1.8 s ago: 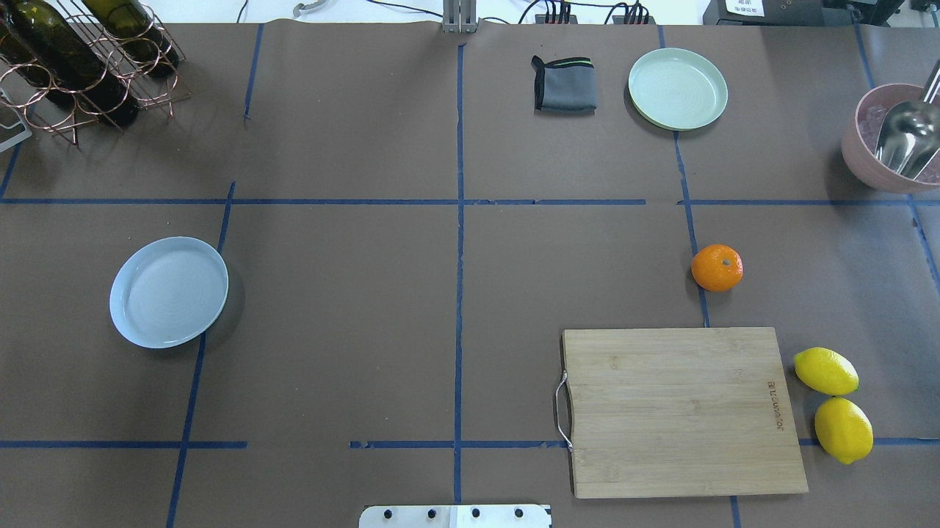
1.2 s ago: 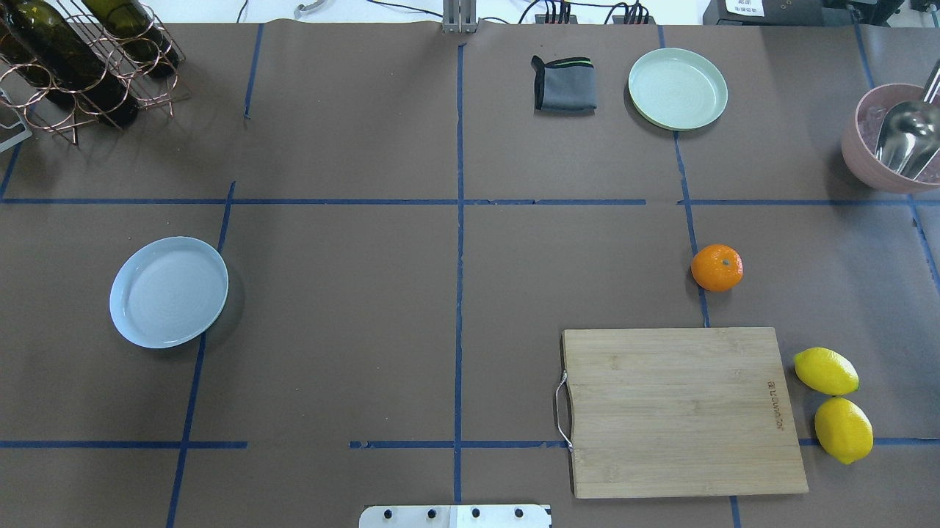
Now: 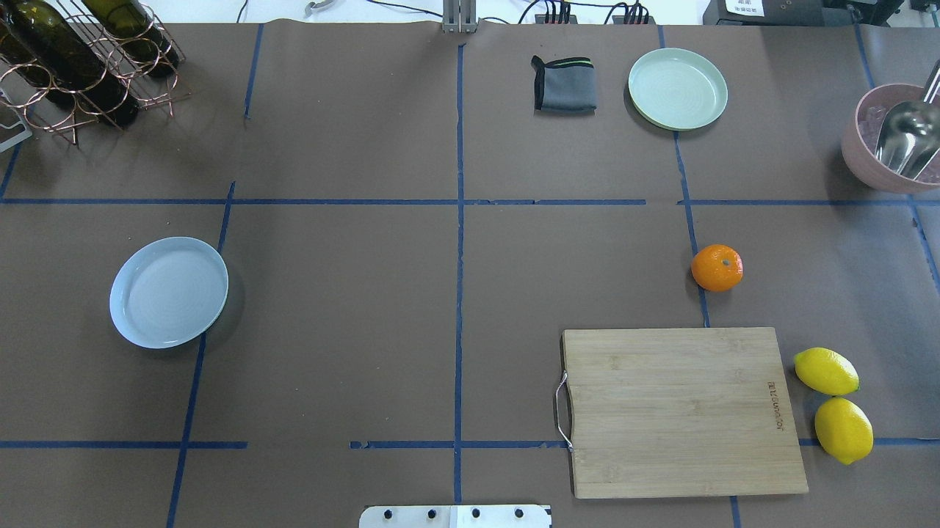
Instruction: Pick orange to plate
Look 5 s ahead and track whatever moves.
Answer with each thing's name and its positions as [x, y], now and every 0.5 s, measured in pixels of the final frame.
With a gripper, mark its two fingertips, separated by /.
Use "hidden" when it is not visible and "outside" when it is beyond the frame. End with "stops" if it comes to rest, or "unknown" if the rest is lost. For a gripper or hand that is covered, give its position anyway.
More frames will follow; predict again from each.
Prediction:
light blue plate: [169, 292] [169, 292] [169, 292] [169, 292] [169, 292] [174, 293] [204, 290] [323, 275] [447, 265] [469, 277] [472, 280]
robot's left gripper: outside outside/[42, 256] [56, 273]/[103, 280] [76, 285]/[121, 290] [100, 287]/[139, 293] [120, 291]/[144, 295] [148, 290]/[150, 291] [267, 253]/[269, 252] [398, 281]/[400, 281] [419, 293]/[421, 292] [412, 283]/[440, 272]
robot's right gripper: outside outside outside outside outside outside outside outside outside outside [927, 230]/outside

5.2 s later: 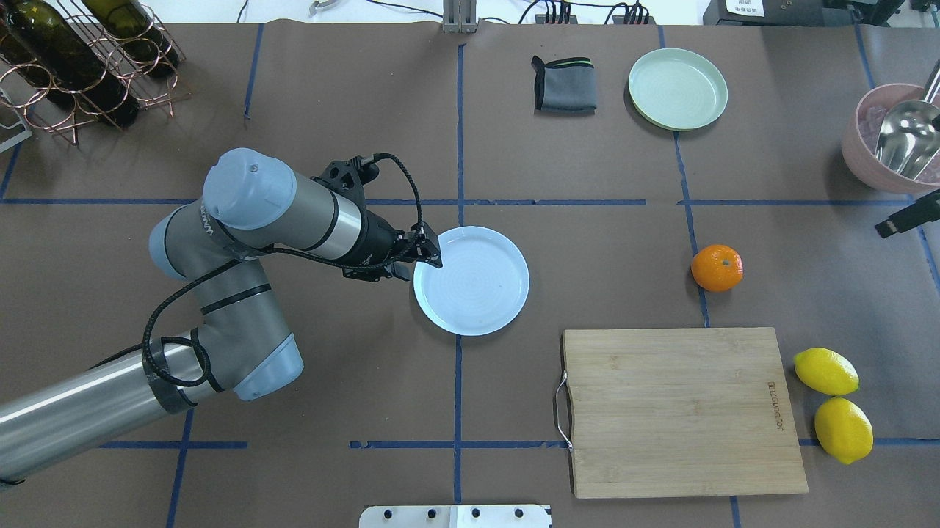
orange: [717, 267] [717, 267] [717, 267] [717, 267] [717, 267] [717, 267] [672, 270] [601, 275] [516, 285] [475, 287] [471, 276]
robot's left gripper: [410, 275]/[439, 263] [406, 264]/[435, 252] [402, 262]/[432, 249] [398, 263]/[427, 251] [397, 263]/[427, 251] [395, 264]/[426, 251] [395, 264]/[425, 251] [391, 265]/[422, 252] [356, 258]/[387, 244] [315, 250]/[345, 234] [312, 250]/[343, 234]
robot's right gripper: [882, 232]/[924, 212] [780, 249]/[829, 237] [711, 270]/[762, 265] [691, 267]/[744, 262] [694, 269]/[746, 264] [689, 269]/[740, 264] [688, 265]/[730, 261] [622, 254]/[667, 256] [493, 278]/[539, 284] [444, 282]/[488, 292] [449, 267]/[493, 277]

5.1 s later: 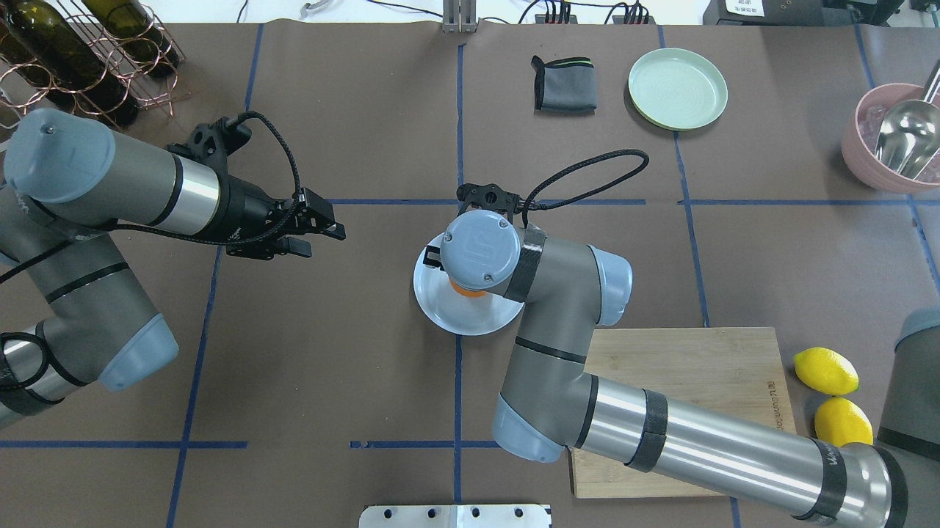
robot's left gripper: [312, 250]/[343, 234] [312, 250]/[343, 234] [307, 249]/[338, 233] [220, 246]/[252, 239] [52, 211]/[97, 223] outside outside outside outside outside outside
robot's right gripper: [451, 267]/[494, 277] [450, 269]/[500, 280] [456, 249]/[510, 263] [586, 206]/[644, 220] [817, 158]/[876, 159] outside outside outside outside outside outside

